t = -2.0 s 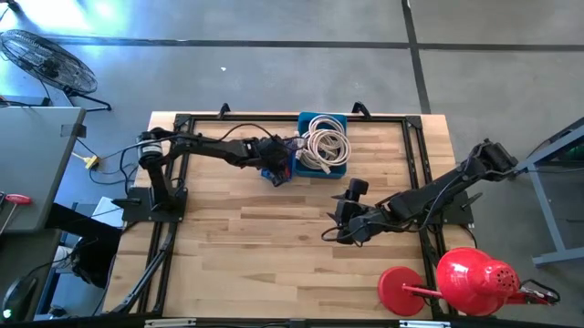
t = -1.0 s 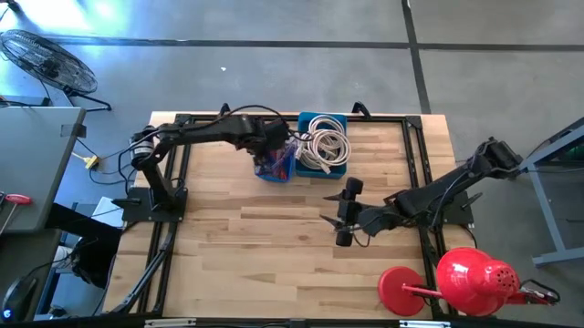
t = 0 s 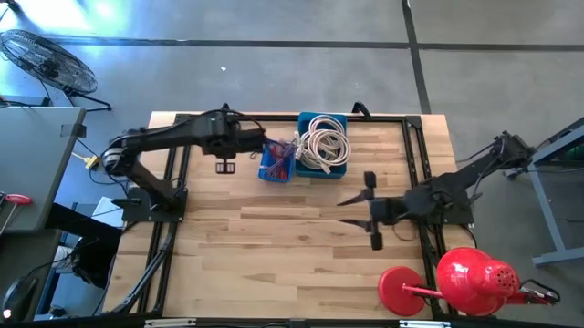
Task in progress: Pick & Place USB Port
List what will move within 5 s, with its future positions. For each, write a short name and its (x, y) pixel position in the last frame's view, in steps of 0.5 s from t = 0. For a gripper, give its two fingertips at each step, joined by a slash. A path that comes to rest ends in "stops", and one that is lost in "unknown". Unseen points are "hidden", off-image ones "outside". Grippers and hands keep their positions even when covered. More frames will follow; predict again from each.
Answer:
robot's left gripper: (229, 134)/(229, 143) (187, 135)/(187, 135) (185, 155)/(185, 155) (202, 164)/(202, 164) (218, 167)/(218, 167) (228, 171)/(228, 171) stops
robot's right gripper: (336, 219)/(335, 205) (374, 187)/(374, 186) (380, 183)/(380, 183) (378, 188)/(378, 187) (380, 190)/(380, 190) (378, 185)/(378, 185) (375, 187)/(375, 187) (371, 193)/(371, 193) (369, 210)/(369, 210) (368, 204)/(368, 204) (366, 200)/(366, 200)

